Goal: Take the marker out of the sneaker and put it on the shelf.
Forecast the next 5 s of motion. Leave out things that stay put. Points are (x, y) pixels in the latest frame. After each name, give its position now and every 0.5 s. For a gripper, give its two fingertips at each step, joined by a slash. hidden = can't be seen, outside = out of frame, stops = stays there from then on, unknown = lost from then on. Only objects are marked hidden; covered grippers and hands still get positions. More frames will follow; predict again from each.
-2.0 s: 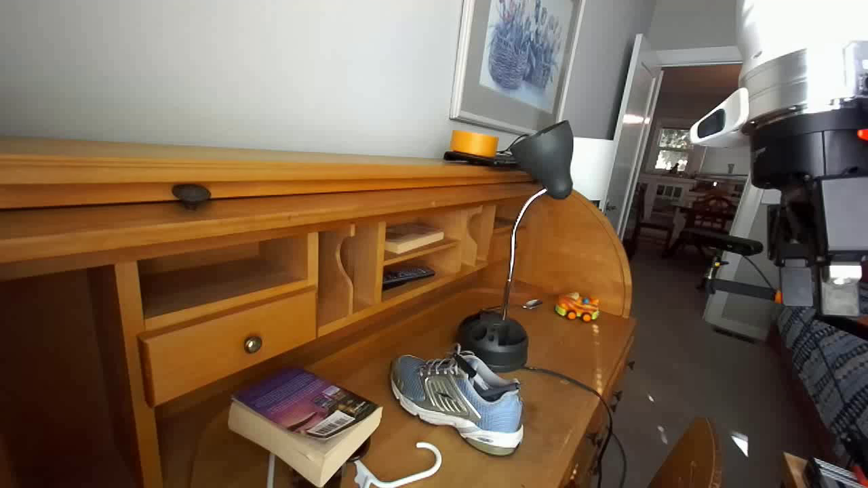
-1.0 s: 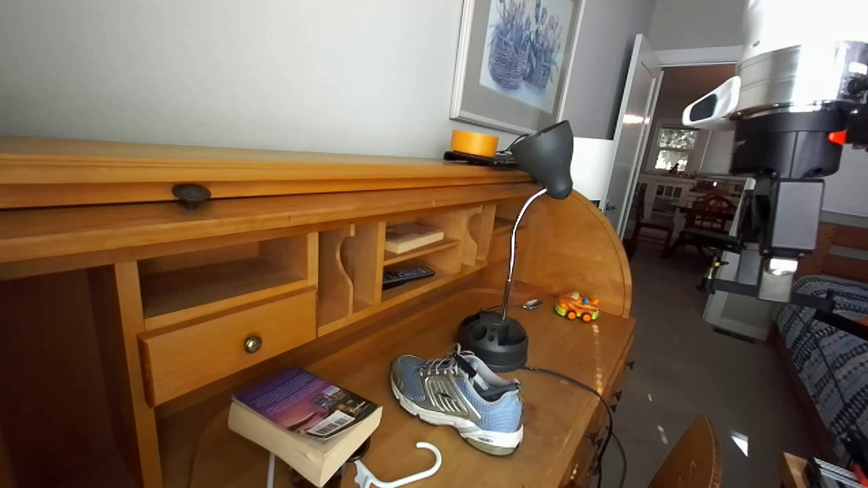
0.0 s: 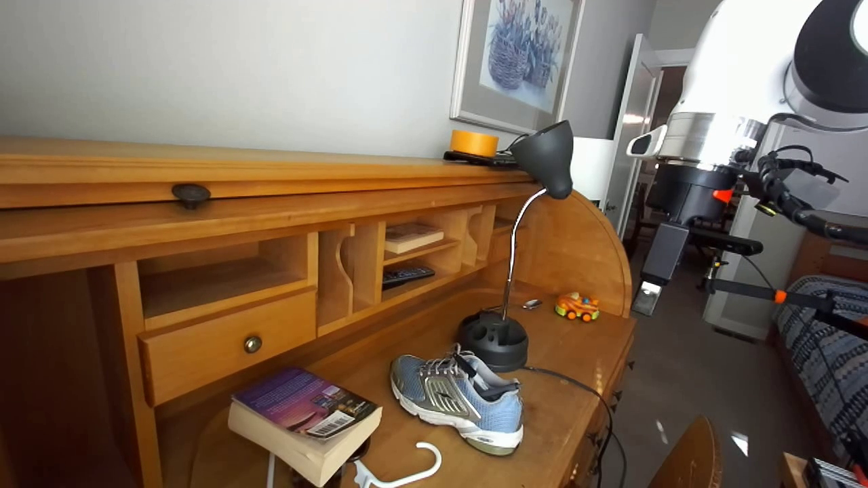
gripper: (646, 298)/(641, 313) (621, 301)/(605, 315) (586, 319)/(564, 333) (561, 344)/(537, 360) (540, 364)/(512, 379) (523, 378)/(491, 392) (510, 386)/(475, 398) (502, 390)/(468, 403) (494, 385)/(458, 395) (483, 376)/(445, 380) (474, 367)/(436, 371)

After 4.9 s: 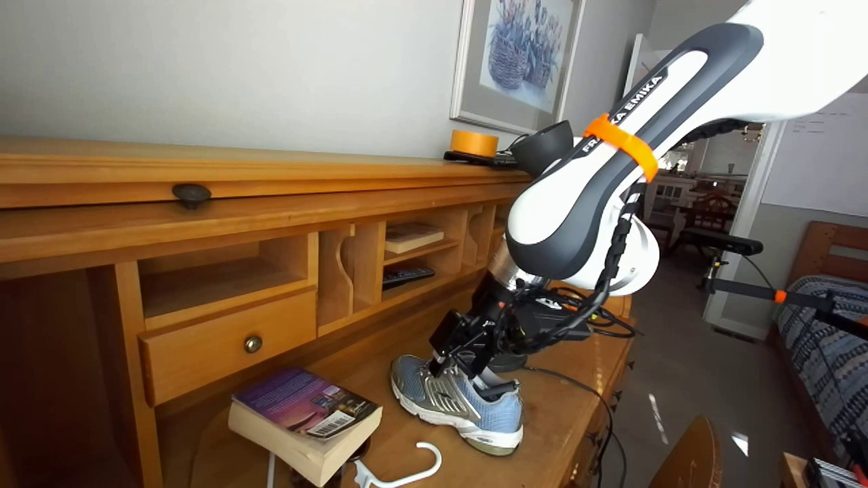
gray marker with black cap: (477, 377) (477, 377) (477, 377) (477, 377) (477, 377) (477, 377) (474, 392) (473, 388) (477, 364) (486, 345) (491, 352)
gripper: (474, 371)/(435, 375) (481, 352)/(447, 359) (482, 350)/(453, 363) (472, 358)/(451, 375) (474, 357)/(451, 382) (466, 364)/(451, 381) (457, 375)/(454, 380) (455, 367)/(451, 372) (454, 333)/(450, 336) (461, 311)/(457, 313) (467, 314)/(463, 317)

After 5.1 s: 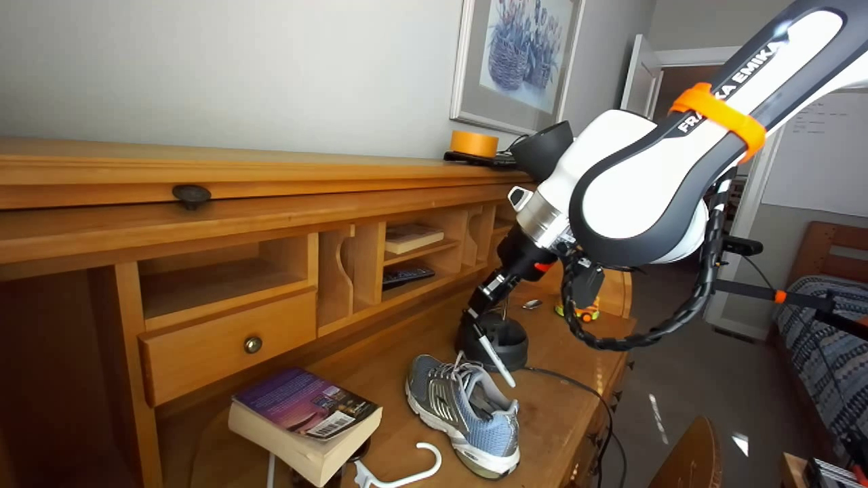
gray marker with black cap: (492, 354) (522, 361) (563, 359) (541, 385) (548, 403) (557, 413) stops
gripper: (470, 321)/(466, 324) (500, 329)/(496, 332) (542, 332)/(539, 334) (523, 357)/(518, 359) (526, 374)/(521, 377) (535, 386)/(530, 388) (536, 390)/(531, 392) (541, 386)/(522, 394) (565, 391)/(533, 407) (586, 405)/(555, 424) (598, 415)/(571, 436)

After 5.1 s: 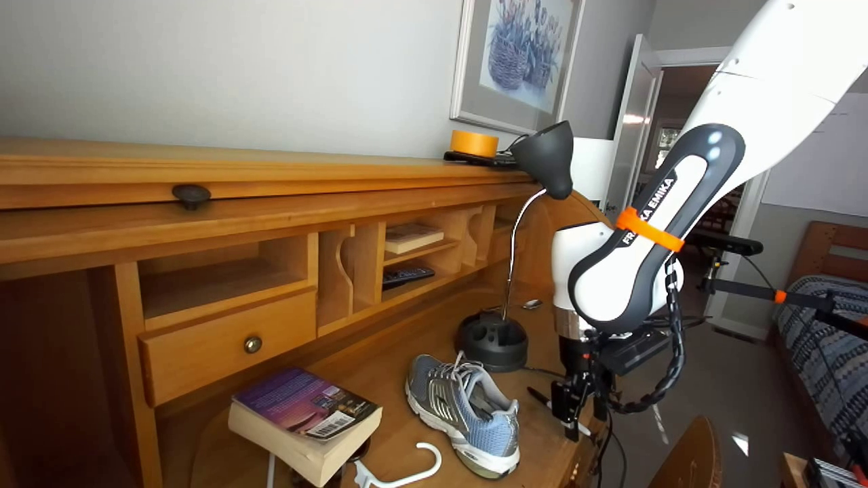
gray marker with black cap: (559, 412) (559, 412) (559, 412) (559, 412) (559, 411) (559, 409) (556, 405) (533, 374) (506, 332) (468, 308) (437, 309)
gripper: (599, 417)/(574, 437) (603, 418)/(578, 440) (605, 425)/(586, 444) (603, 430)/(592, 442) (607, 418)/(586, 442) (599, 427)/(592, 435) (594, 425)/(591, 429) (572, 396)/(569, 400) (547, 356)/(545, 360) (509, 330)/(506, 333) (476, 333)/(473, 336)

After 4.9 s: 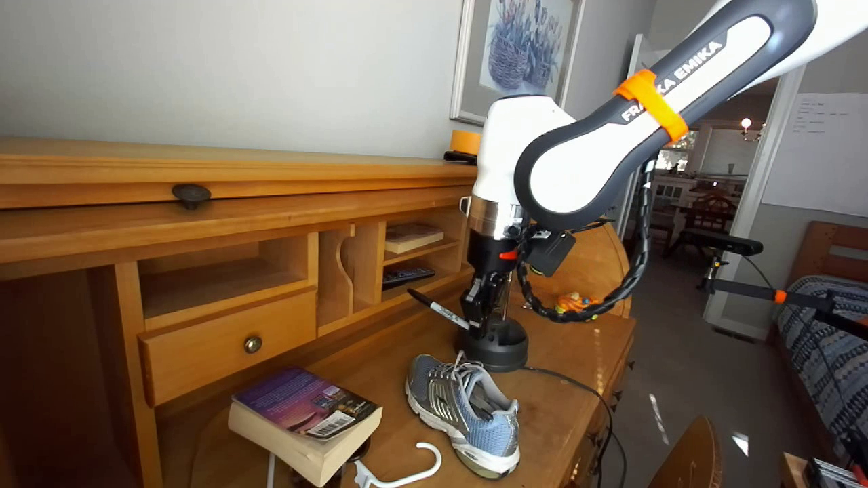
gray marker with black cap: (439, 309) (418, 309) (404, 315) (392, 309) (384, 307) (378, 301) (371, 294) (364, 288) (357, 283) (350, 278) (348, 284)
gripper: (479, 332)/(477, 335) (455, 330)/(452, 334) (441, 336)/(439, 340) (426, 329)/(422, 333) (419, 331)/(415, 335) (411, 322)/(407, 326) (405, 311)/(402, 315) (394, 306)/(391, 311) (383, 298)/(380, 303) (378, 290)/(374, 294) (367, 286)/(364, 290)

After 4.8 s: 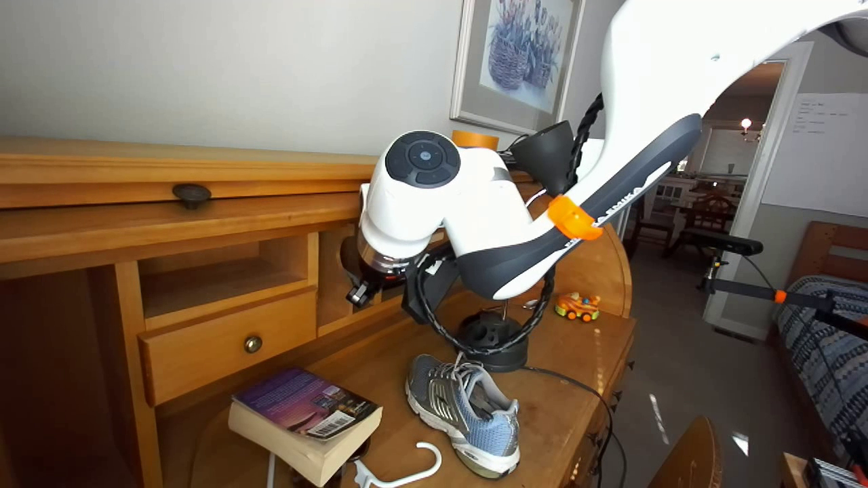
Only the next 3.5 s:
gray marker with black cap: (349, 281) (346, 288) (346, 302) stops
gripper: (373, 289)/(369, 294) (362, 280)/(359, 285) (367, 272)/(358, 286) (369, 276)/(359, 290) (387, 285)/(374, 298) (438, 311)/(424, 322) (496, 336)/(484, 346) (533, 314)/(523, 323)

